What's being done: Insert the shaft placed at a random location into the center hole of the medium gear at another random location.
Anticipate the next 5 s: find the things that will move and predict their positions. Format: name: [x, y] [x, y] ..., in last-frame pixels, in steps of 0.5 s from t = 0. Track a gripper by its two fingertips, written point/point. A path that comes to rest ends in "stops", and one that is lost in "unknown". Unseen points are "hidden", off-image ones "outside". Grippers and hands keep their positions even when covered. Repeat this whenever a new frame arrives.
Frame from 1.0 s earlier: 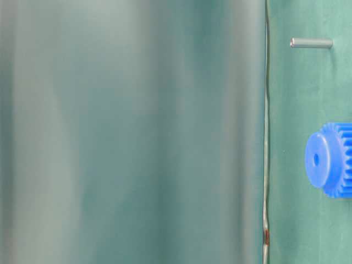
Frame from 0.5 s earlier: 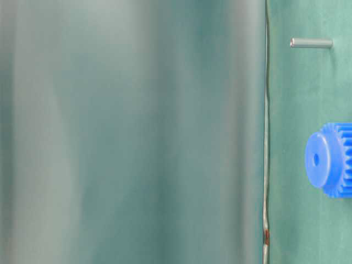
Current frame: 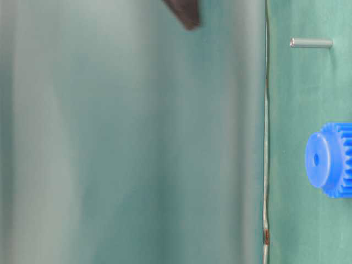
silver metal shaft: [312, 43] [312, 43] [312, 43] [312, 43] [303, 44] [255, 48] [251, 47] [261, 80] [269, 136] [274, 161] [274, 162]
black robot gripper: [195, 27]/[189, 26] [284, 47]/[269, 44] [300, 50]/[286, 46] [294, 48]/[290, 47] [284, 50]/[281, 48] [236, 53]/[234, 52] [233, 52]/[230, 51] [241, 87]/[238, 85] [247, 143]/[245, 140] [252, 168]/[249, 165] [252, 170]/[250, 167]

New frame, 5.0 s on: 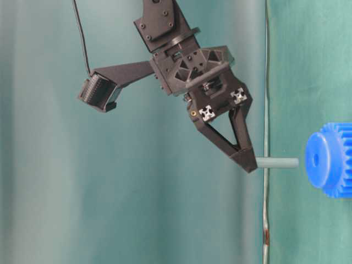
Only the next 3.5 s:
silver metal shaft: [274, 162] [305, 161] [328, 160] [334, 160] stops
black robot gripper: [252, 170]/[250, 167] [284, 168]/[281, 166] [307, 167]/[303, 164] [313, 168]/[310, 165] [313, 168]/[310, 165] [314, 172]/[302, 163] [260, 161]/[249, 151] [202, 149]/[196, 137]

